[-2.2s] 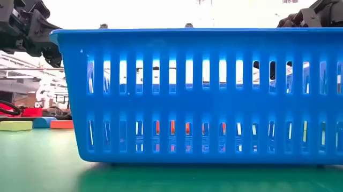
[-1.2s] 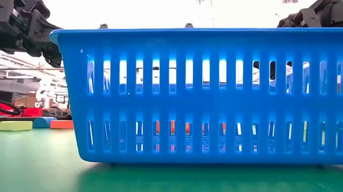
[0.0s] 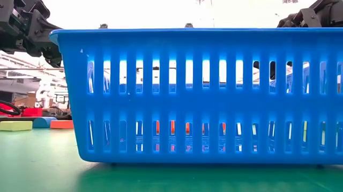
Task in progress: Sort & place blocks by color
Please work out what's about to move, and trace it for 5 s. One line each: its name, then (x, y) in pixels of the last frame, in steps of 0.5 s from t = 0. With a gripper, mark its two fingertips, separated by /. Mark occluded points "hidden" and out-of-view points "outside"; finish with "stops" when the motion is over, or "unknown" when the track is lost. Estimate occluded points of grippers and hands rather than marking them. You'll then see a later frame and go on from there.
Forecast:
blue half-cylinder block: (45, 123) (45, 123) (45, 123) (45, 123) (45, 123) (45, 122) (46, 122) (46, 121) (50, 118) (61, 110) hidden
left gripper: (80, 40)/(75, 48) (80, 37)/(76, 44) (80, 33)/(76, 40) (84, 22)/(84, 32) (87, 28)/(87, 37) (82, 60)/(77, 61) (66, 86)/(69, 85) (50, 112)/(60, 108) (47, 124)/(60, 119) (62, 114)/(71, 111) (91, 69)/(96, 69)

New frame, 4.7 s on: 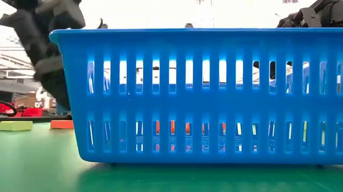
blue half-cylinder block: (65, 107) hidden (65, 3) hidden hidden (187, 135) stops
left gripper: (68, 110)/(76, 107) (106, 42)/(110, 44) (60, 0)/(81, 9) (140, 31)/(139, 38) (220, 61)/(196, 67) (225, 65)/(190, 70) (198, 29)/(178, 48) (149, 30)/(148, 51) (99, 73)/(108, 84) (61, 110)/(76, 111) (69, 123)/(75, 120)

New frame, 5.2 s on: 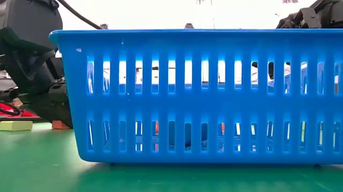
orange rectangular block: (63, 124) (63, 124) hidden hidden (171, 85) hidden hidden hidden hidden hidden hidden
left gripper: (72, 128)/(75, 123) (97, 99)/(98, 97) (160, 27)/(156, 30) (160, 54)/(153, 55) (176, 84)/(165, 85) (179, 81)/(160, 84) (176, 58)/(161, 64) (174, 35)/(162, 45) (172, 17)/(163, 29) (170, 18)/(159, 30) (168, 19)/(155, 30)
right gripper: (252, 65)/(269, 78) (252, 65)/(269, 78) (252, 65)/(269, 78) (255, 23)/(258, 39) (255, 5)/(249, 24) (248, 30)/(257, 39) (261, 55)/(272, 61) (274, 79)/(286, 84) (283, 98)/(296, 100) (277, 93)/(288, 96) (270, 89)/(280, 92)

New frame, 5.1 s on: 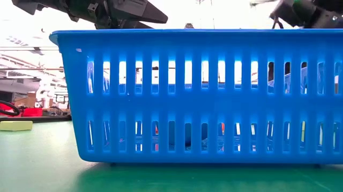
yellow-green rectangular block: (16, 126) (16, 126) (16, 126) (16, 126) (16, 126) (16, 126) (16, 126) (16, 126) (16, 126) (36, 79) hidden
left gripper: (167, 20)/(154, 30) (166, 24)/(153, 34) (164, 33)/(150, 41) (159, 46)/(143, 51) (151, 52)/(134, 55) (100, 67)/(96, 68) (33, 105)/(45, 101) (21, 122)/(29, 118) (19, 130)/(21, 124) (36, 80)/(41, 76) outside
right gripper: (269, 88)/(279, 91) outside outside outside outside outside (248, 11)/(250, 13) (245, 13)/(247, 15) stops

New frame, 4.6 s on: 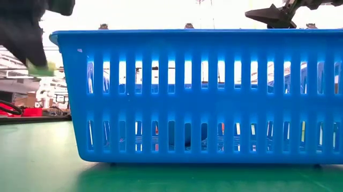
left gripper: (40, 68)/(46, 65) outside outside outside outside outside (147, 93)/(131, 93) (149, 104)/(133, 104) (150, 118)/(136, 118) (149, 123)/(138, 123) (155, 108)/(146, 108)
right gripper: (245, 13)/(247, 15) (244, 13)/(246, 15) (236, 12)/(242, 21) (228, 10)/(238, 26) (223, 12)/(234, 29) (223, 17)/(230, 28) (223, 21)/(227, 27) stops

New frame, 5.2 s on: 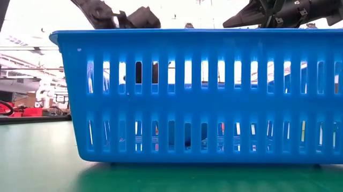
red block: hidden (174, 63) (178, 66) (184, 81) hidden hidden hidden hidden hidden hidden hidden
left gripper: (160, 98)/(151, 98) (174, 62)/(165, 63) (178, 64)/(169, 65) (183, 82)/(174, 83) (180, 76)/(165, 78) (156, 56)/(141, 61) (117, 68)/(103, 73) (110, 111)/(94, 111) (111, 118)/(96, 118) (111, 119)/(97, 119) (111, 121)/(99, 121)

